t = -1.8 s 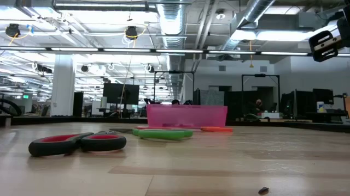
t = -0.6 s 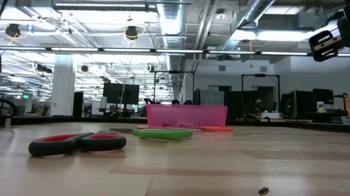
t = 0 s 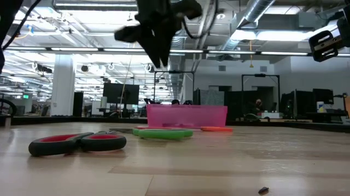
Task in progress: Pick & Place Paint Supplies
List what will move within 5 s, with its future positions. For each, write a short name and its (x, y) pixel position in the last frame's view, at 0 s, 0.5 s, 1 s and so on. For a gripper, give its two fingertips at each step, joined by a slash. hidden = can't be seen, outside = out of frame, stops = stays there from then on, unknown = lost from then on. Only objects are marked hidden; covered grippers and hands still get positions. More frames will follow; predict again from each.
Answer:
green-handled scissors: (157, 133) (157, 133) (156, 133) (158, 127) (169, 97) (180, 68) hidden hidden hidden hidden hidden
robot's left gripper: (158, 66)/(164, 64) (182, 93)/(187, 91) (189, 111)/(190, 110) (176, 135)/(172, 139) (176, 138)/(176, 139) (192, 109)/(192, 108) outside outside outside outside outside

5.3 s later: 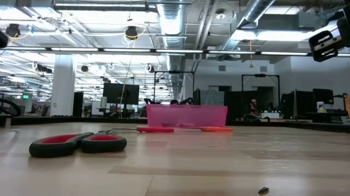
robot's left gripper: outside outside outside outside outside outside (160, 56)/(159, 53) (153, 76)/(165, 70) (125, 96)/(148, 90) (110, 114)/(134, 112) (88, 137)/(113, 138)

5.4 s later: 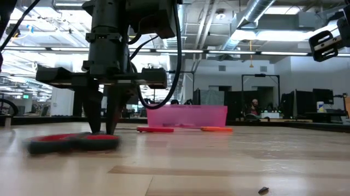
black and red scissors: (75, 142) (98, 140) (133, 24) (82, 4) hidden hidden hidden hidden hidden hidden hidden
robot's left gripper: (100, 138)/(110, 138) (117, 133)/(123, 133) (146, 57)/(150, 54) outside outside outside outside outside outside outside outside

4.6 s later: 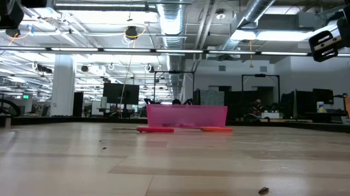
red-handled scissors: (149, 130) (149, 130) (149, 130) (149, 130) (149, 130) (149, 130) (149, 130) (149, 130) (148, 130) (151, 42) hidden
robot's left gripper: outside outside outside outside (176, 44)/(181, 38) (143, 98)/(153, 96) (146, 116)/(160, 116) (146, 132)/(155, 134) (152, 132)/(152, 132) (167, 58)/(167, 58) outside

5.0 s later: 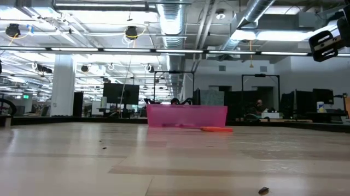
robot's left gripper: outside outside outside outside outside outside outside outside (209, 52)/(218, 44) (215, 102)/(225, 99) (226, 126)/(236, 125)

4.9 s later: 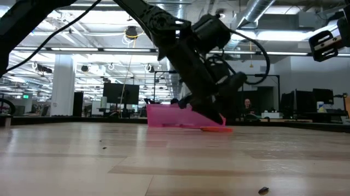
orange-handled scissors: (212, 129) (211, 130) (211, 111) (212, 36) hidden hidden hidden hidden hidden hidden hidden
robot's left gripper: (226, 120)/(237, 119) (221, 139)/(229, 139) (227, 134)/(227, 134) outside outside outside outside outside outside outside outside

